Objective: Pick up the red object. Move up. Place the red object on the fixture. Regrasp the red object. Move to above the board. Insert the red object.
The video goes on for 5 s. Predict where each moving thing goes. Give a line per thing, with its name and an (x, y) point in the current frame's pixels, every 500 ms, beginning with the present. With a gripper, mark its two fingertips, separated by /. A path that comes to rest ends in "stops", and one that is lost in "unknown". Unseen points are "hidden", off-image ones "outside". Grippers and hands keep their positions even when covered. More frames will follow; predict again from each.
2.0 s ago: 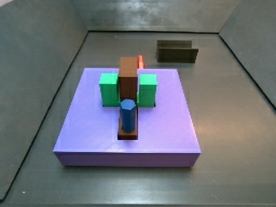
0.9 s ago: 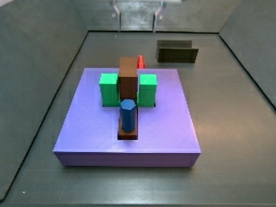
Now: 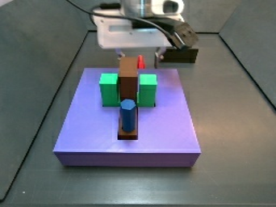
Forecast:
red stepped peg: (141, 66) (141, 66) (141, 66) (141, 66) (140, 66) (139, 66) (139, 62) (138, 57) (146, 50) (154, 44) (162, 38)
gripper: (155, 67)/(126, 68) (159, 72)/(131, 74) (155, 74)/(127, 75) (155, 75)/(126, 75) (147, 74)/(134, 74) (146, 75)/(133, 75) (144, 75)/(132, 76) (145, 65)/(131, 65) (147, 57)/(133, 57) (158, 48)/(144, 49) (170, 37)/(157, 39)

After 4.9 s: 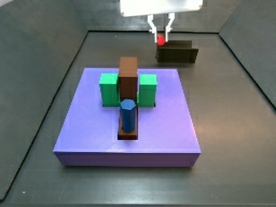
red stepped peg: (160, 40) (166, 31) (172, 33) (178, 36) (184, 38) (181, 40) (179, 43) stops
gripper: (168, 39)/(155, 41) (174, 29)/(160, 32) (180, 29)/(167, 33) (191, 34)/(178, 38) (194, 33)/(181, 37) (190, 34)/(177, 38) (187, 39)/(175, 42) (195, 38)/(168, 45) (200, 28)/(171, 34) (204, 24)/(175, 28) (206, 19)/(177, 21)

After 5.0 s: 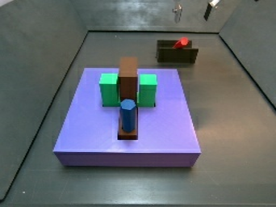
red stepped peg: (180, 44) (180, 44) (180, 44) (180, 44) (180, 44) (180, 44) (181, 44) (180, 45) (180, 45) (182, 43) (187, 12)
gripper: (206, 19)/(177, 21) (206, 17)/(178, 18) (202, 26)/(176, 27) (203, 30)/(176, 33) (199, 38)/(173, 44) (196, 43)/(170, 48) (195, 43)/(170, 48) (187, 44)/(176, 47) (187, 45)/(175, 48) (189, 43)/(177, 46) (194, 14)/(182, 16)

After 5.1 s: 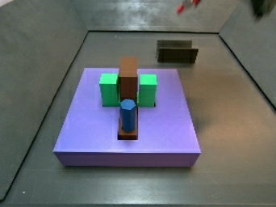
red stepped peg: (188, 4) hidden hidden hidden hidden hidden hidden (143, 0) (137, 23) (134, 43) (132, 49)
gripper: (197, 1)/(184, 4) outside outside outside outside outside outside outside (147, 11)/(126, 14) (144, 34)/(125, 36) (142, 41)/(124, 43)

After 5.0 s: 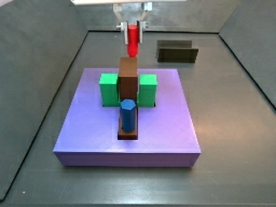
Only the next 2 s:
red stepped peg: (132, 49) (128, 52) (131, 52) (133, 61) (133, 65)
gripper: (142, 41)/(124, 43) (138, 45)/(119, 46) (140, 45)/(122, 47) (140, 54)/(123, 55) (141, 58)/(124, 59)

